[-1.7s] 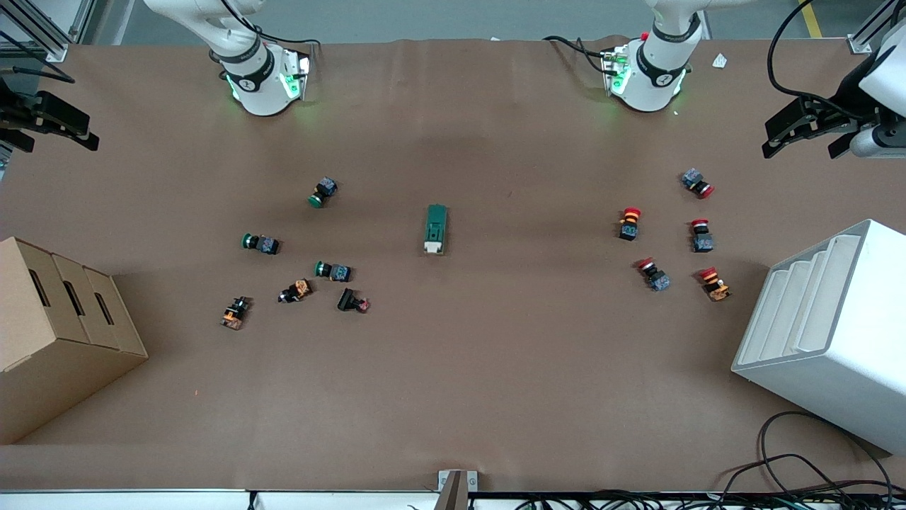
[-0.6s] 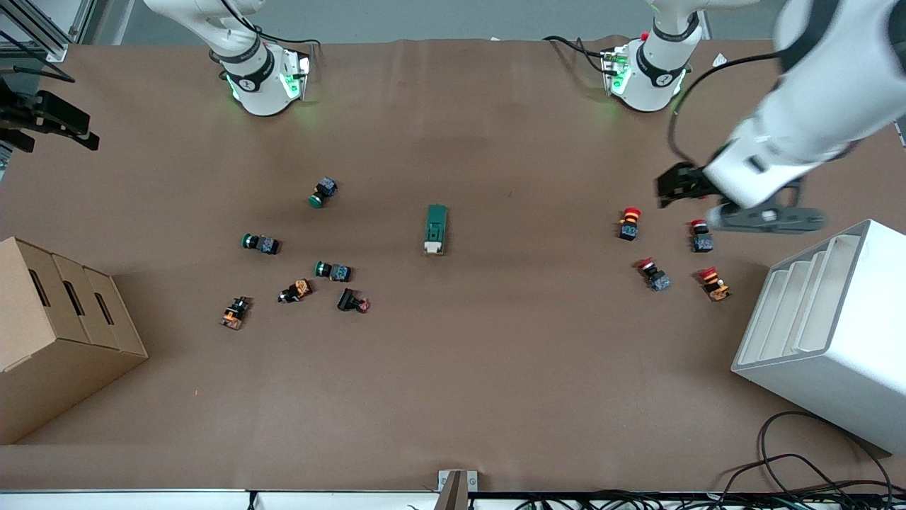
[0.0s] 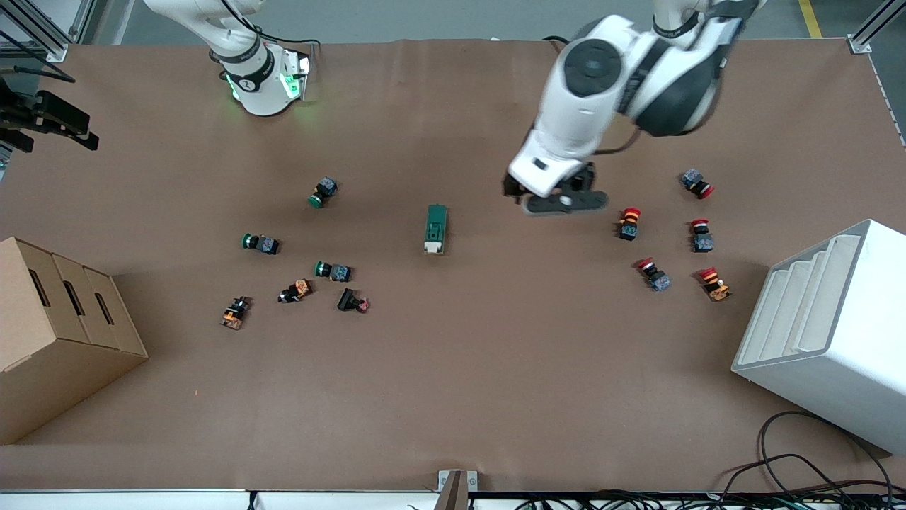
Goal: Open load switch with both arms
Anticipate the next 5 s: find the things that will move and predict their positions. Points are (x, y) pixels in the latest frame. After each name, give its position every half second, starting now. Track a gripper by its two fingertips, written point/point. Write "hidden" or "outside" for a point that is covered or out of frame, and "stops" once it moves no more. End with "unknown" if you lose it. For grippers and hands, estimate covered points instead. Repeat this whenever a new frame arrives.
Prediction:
robot's left gripper: (517, 200)/(563, 197) (456, 196)/(495, 191) (429, 197)/(466, 192) (421, 199)/(455, 197) stops
robot's right gripper: (31, 148)/(92, 145) (28, 149)/(90, 146) (60, 184)/(116, 183) (133, 192)/(180, 210) (291, 211)/(323, 244) (384, 229)/(399, 265) (414, 231)/(423, 267) (428, 218)/(435, 253) (423, 205)/(430, 240) (424, 187)/(434, 223) (426, 179)/(436, 215)

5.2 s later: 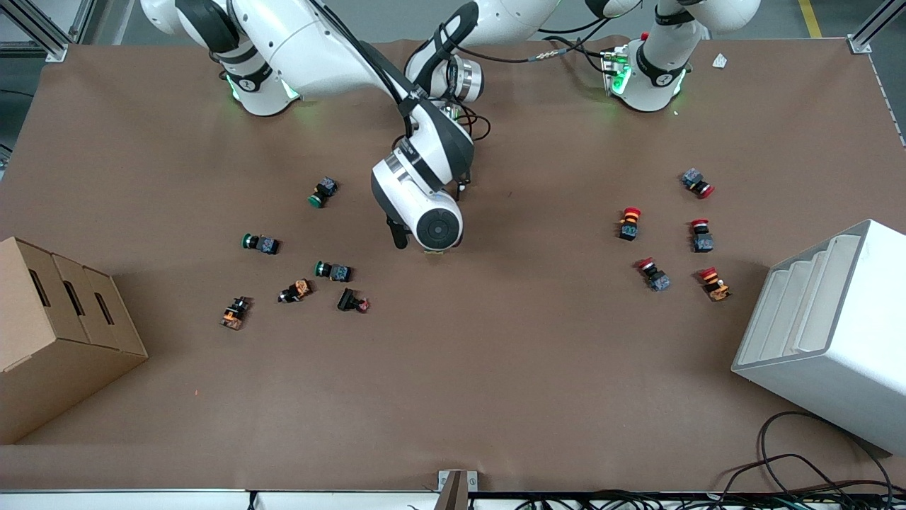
robot's left gripper: (423, 200)/(456, 201) (423, 200)/(456, 201) (423, 200)/(456, 201) (423, 200)/(456, 201) (422, 199)/(456, 199) (408, 193)/(443, 186) (415, 215)/(452, 200) (491, 261)/(535, 239) (614, 286)/(666, 265) (711, 279)/(769, 264) (748, 223)/(806, 217)
robot's right gripper: (426, 178)/(436, 214) (425, 177)/(435, 212) (426, 175)/(436, 210) (426, 175)/(436, 210) (371, 206)/(399, 237) (251, 245)/(295, 261) (133, 259)/(182, 260) (70, 248)/(126, 249) (59, 243)/(116, 245) (56, 226)/(111, 229) (41, 206)/(100, 207)

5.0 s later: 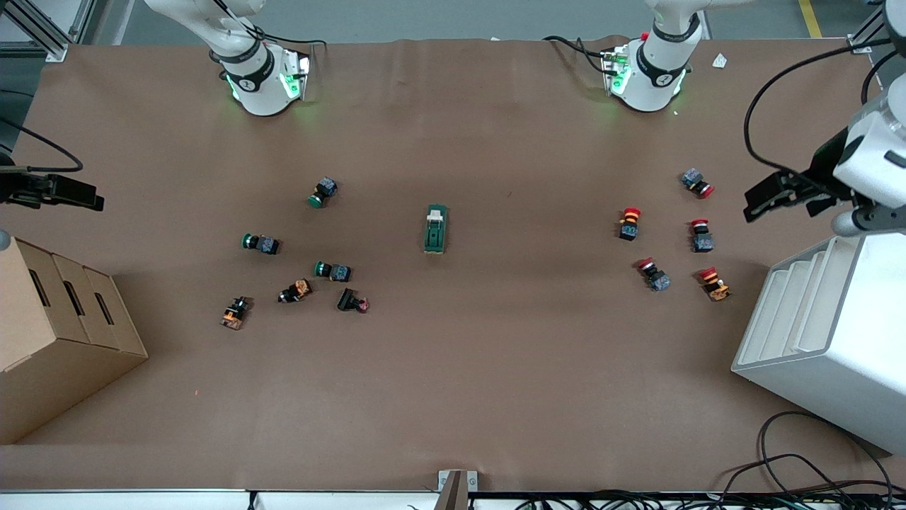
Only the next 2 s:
robot's left gripper: (750, 218)/(808, 212) (745, 174)/(805, 173) (745, 157)/(805, 156) (748, 167)/(808, 166) (751, 159)/(812, 158)
robot's right gripper: (40, 204)/(98, 206) (36, 198)/(96, 199) (41, 173)/(100, 174) (36, 149)/(97, 149) (36, 148)/(96, 148)

